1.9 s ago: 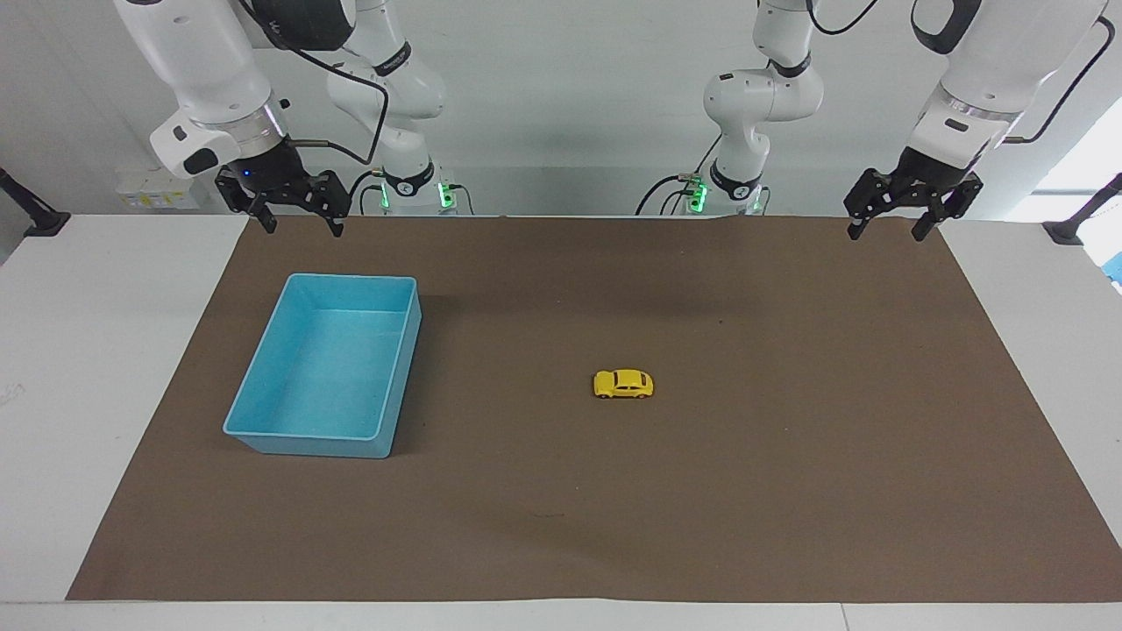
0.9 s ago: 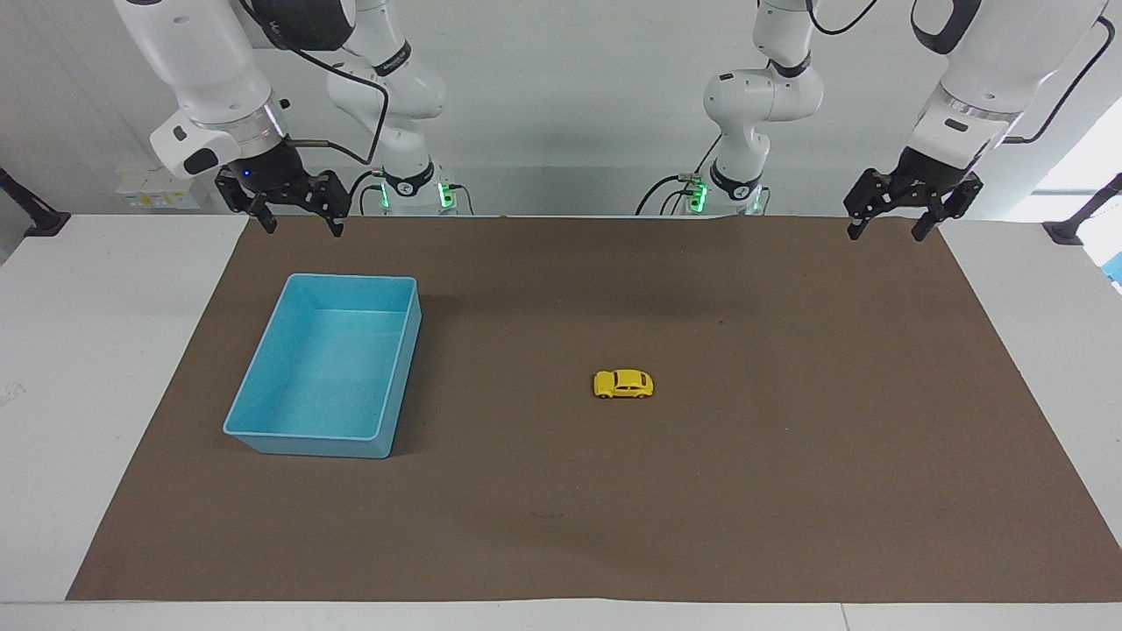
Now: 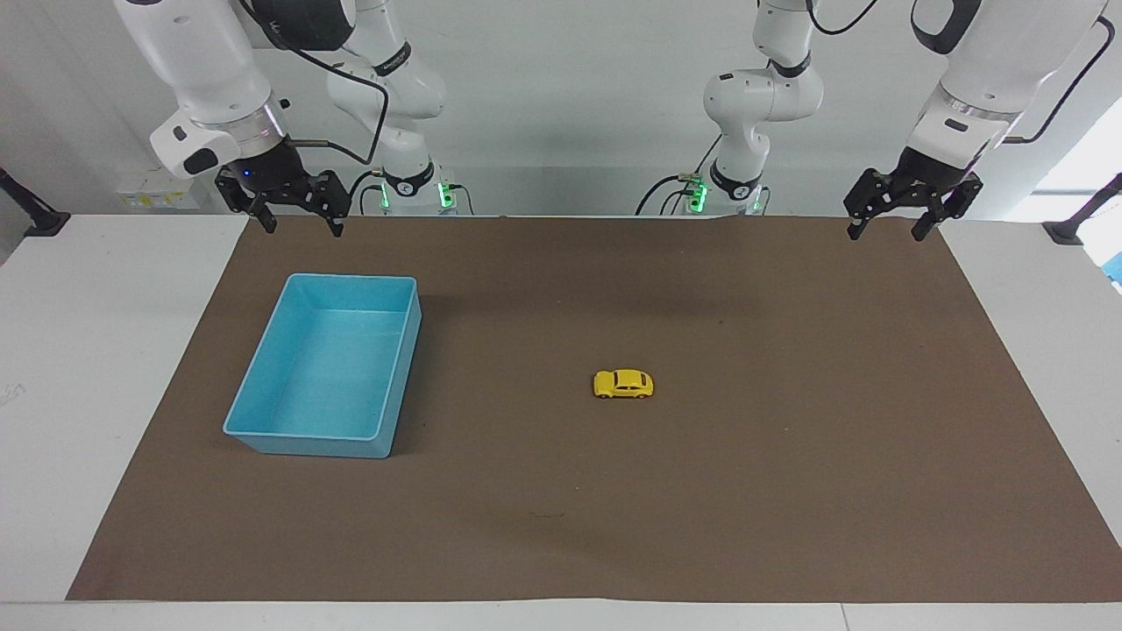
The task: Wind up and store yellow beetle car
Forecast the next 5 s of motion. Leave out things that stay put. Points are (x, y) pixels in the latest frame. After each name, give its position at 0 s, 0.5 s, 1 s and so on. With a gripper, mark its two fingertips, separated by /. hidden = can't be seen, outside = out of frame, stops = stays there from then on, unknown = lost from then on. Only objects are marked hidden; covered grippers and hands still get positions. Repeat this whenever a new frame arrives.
robot's left gripper: (857, 235)/(917, 235) (857, 235)/(917, 236) (857, 235)/(917, 236) (858, 239)/(917, 237) (857, 257)/(901, 239) (859, 282)/(863, 243) (870, 331)/(833, 289) (807, 378)/(767, 335) (712, 405)/(689, 361) (677, 401)/(664, 356) (650, 407)/(637, 364)

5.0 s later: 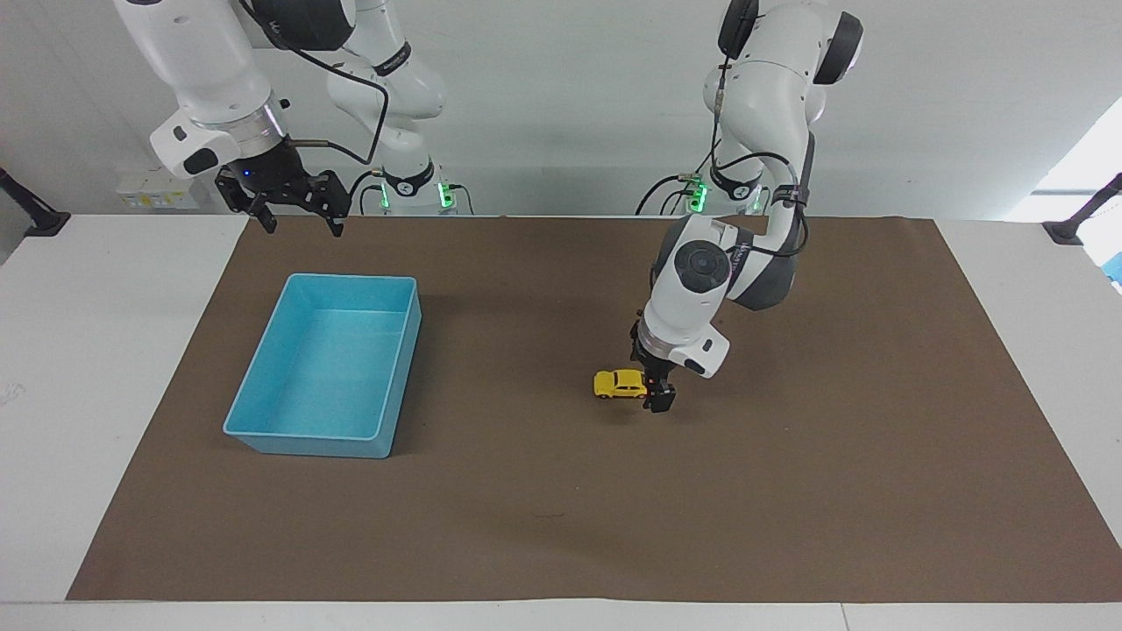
yellow beetle toy car: (624, 384) (624, 384) (624, 384) (624, 386) (641, 385) (680, 384) (700, 384) (675, 385) (598, 391) (468, 404) (430, 408)
robot's left gripper: (651, 407)/(638, 363) (645, 408)/(631, 365) (631, 396)/(625, 374) (631, 395)/(625, 376) (645, 394)/(638, 375) (687, 393)/(679, 374) (712, 393)/(703, 374) (742, 406)/(722, 366) (762, 392)/(739, 347) (765, 395)/(744, 350) (789, 406)/(771, 360)

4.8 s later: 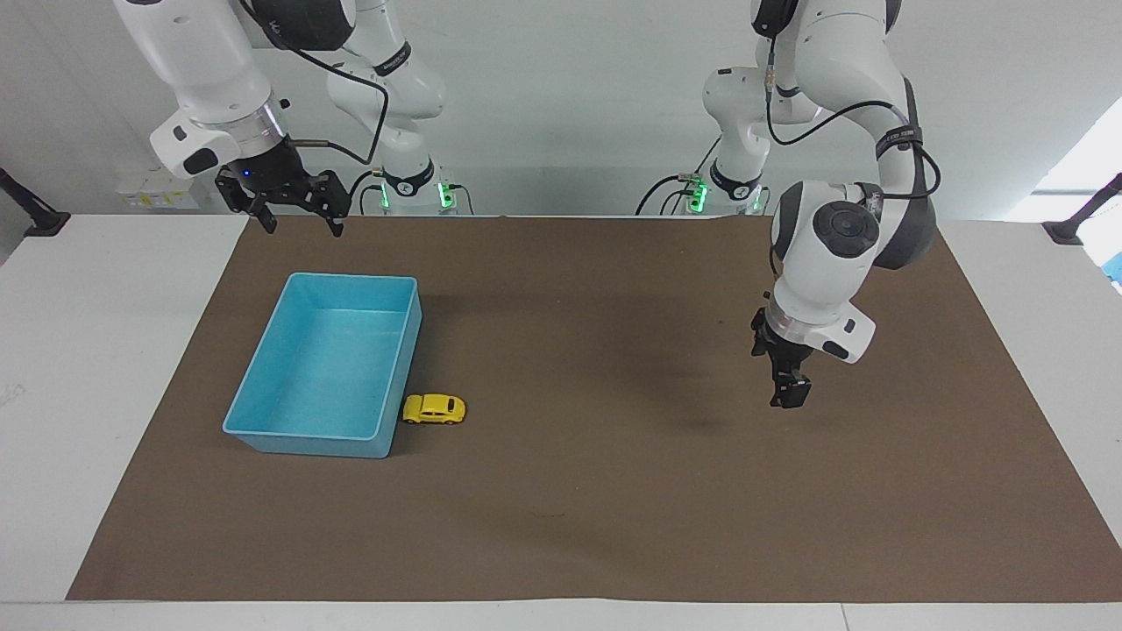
robot's left gripper: (779, 404)/(761, 358) (796, 407)/(782, 360) (825, 394)/(818, 349) (821, 389)/(831, 348) (833, 373)/(863, 342) (841, 350)/(890, 332) (867, 327)/(924, 318) (877, 292)/(938, 285) (870, 242)/(934, 239) (859, 238)/(920, 239) (847, 234)/(909, 235)
robot's right gripper: (274, 228)/(336, 231) (274, 228)/(336, 231) (275, 228)/(337, 231) (278, 226)/(338, 235) (299, 220)/(346, 244) (322, 217)/(350, 254) (345, 233)/(357, 276) (382, 265)/(383, 311) (386, 306)/(380, 353) (413, 342)/(405, 388) (426, 369)/(417, 415)

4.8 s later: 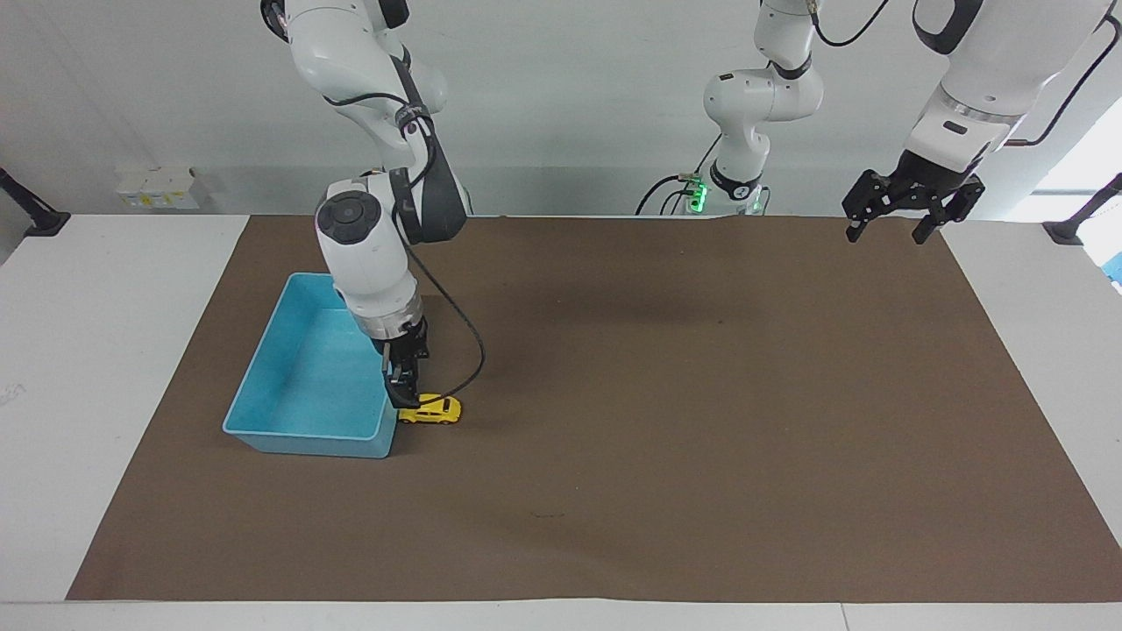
yellow beetle toy car: (430, 408) (430, 408) (430, 408) (430, 408) (432, 406) (436, 401) (438, 383) (432, 358) (425, 333) (411, 317) (387, 306)
robot's right gripper: (422, 360)/(413, 405) (432, 377)/(424, 421) (437, 381)/(429, 423) (437, 387)/(431, 421) (436, 396)/(433, 416) (441, 392)/(437, 412) (441, 374)/(439, 395) (440, 346)/(436, 367) (429, 322)/(428, 343) (412, 295)/(419, 313) (390, 291)/(405, 306)

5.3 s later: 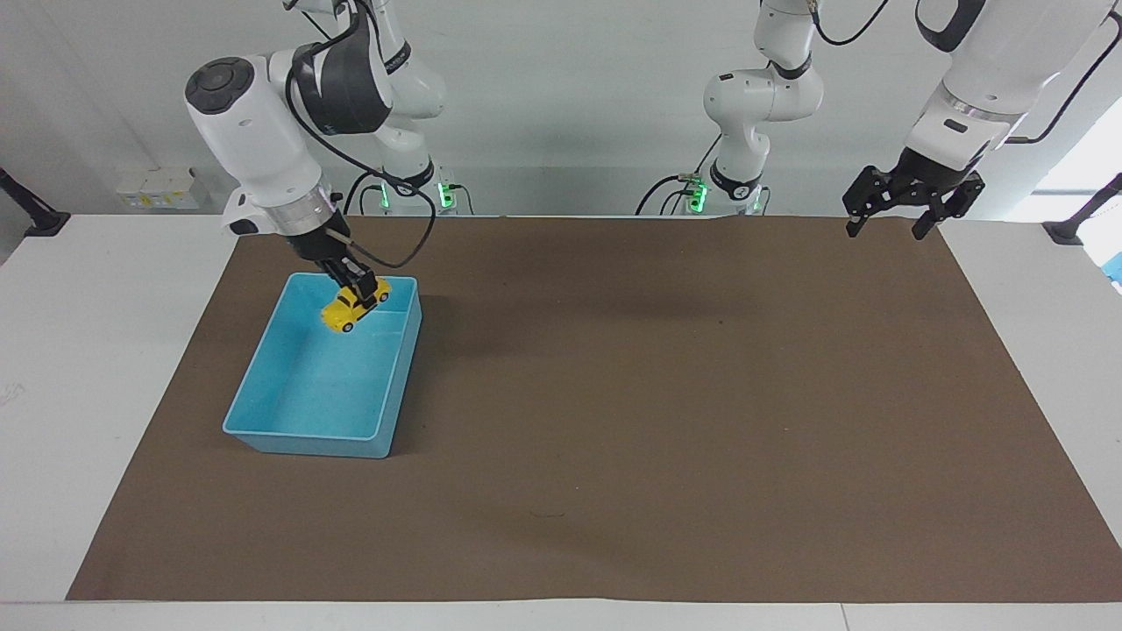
yellow beetle toy car: (356, 305) (320, 306) (316, 317) (323, 337) (331, 343) (341, 345) (347, 344) stops
robot's right gripper: (353, 291)/(370, 304) (309, 292)/(330, 300) (307, 304)/(330, 309) (313, 326)/(336, 330) (322, 334)/(344, 337) (333, 334)/(354, 337) (338, 335)/(360, 336) (328, 336)/(365, 337) (311, 331)/(361, 333) (292, 315)/(347, 318) (272, 285)/(330, 288)

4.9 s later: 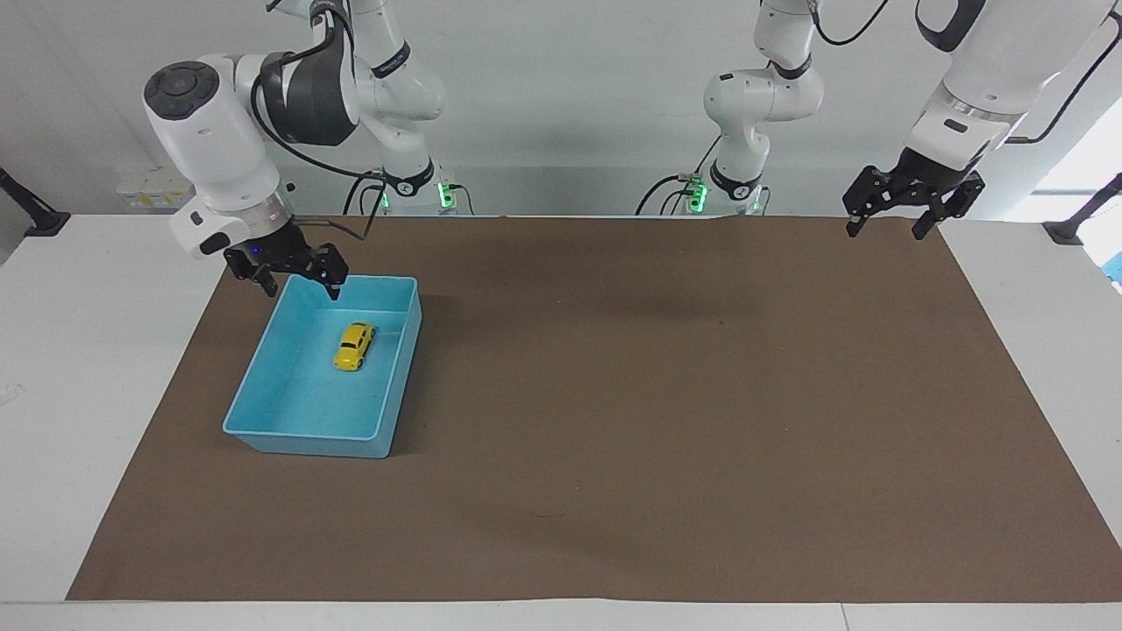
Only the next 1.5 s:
robot's right gripper: (275, 291)/(333, 294) (263, 256)/(324, 260) (257, 239)/(319, 243) (257, 239)/(319, 243)

